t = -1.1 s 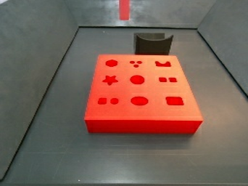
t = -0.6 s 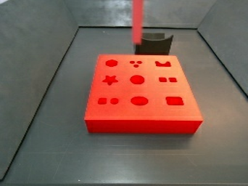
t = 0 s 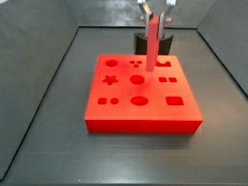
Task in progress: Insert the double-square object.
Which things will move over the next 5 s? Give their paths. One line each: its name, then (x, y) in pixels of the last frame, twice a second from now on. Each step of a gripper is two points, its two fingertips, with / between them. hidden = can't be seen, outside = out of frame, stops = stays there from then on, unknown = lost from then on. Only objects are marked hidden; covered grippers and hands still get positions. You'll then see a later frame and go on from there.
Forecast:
red double-square peg: (153, 43) (154, 44) (155, 46) (157, 47) (159, 48) (163, 51) (171, 54) (179, 53) (182, 54) (180, 56) (176, 58)
gripper: (163, 37)/(144, 35) (162, 41)/(146, 37) (161, 41)/(149, 35) (155, 46)/(147, 39) (155, 47)/(150, 38) (166, 49)/(161, 40) (170, 52)/(167, 44) (181, 51)/(177, 43) (187, 53)/(183, 45) (182, 54)/(178, 46) (178, 57)/(175, 48)

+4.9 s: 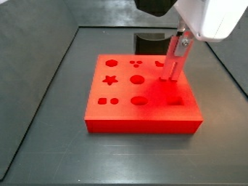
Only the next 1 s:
red double-square peg: (177, 57) (176, 60) (171, 70)
gripper: (179, 56)/(176, 48) (177, 59)/(174, 50) (173, 70)/(170, 61)

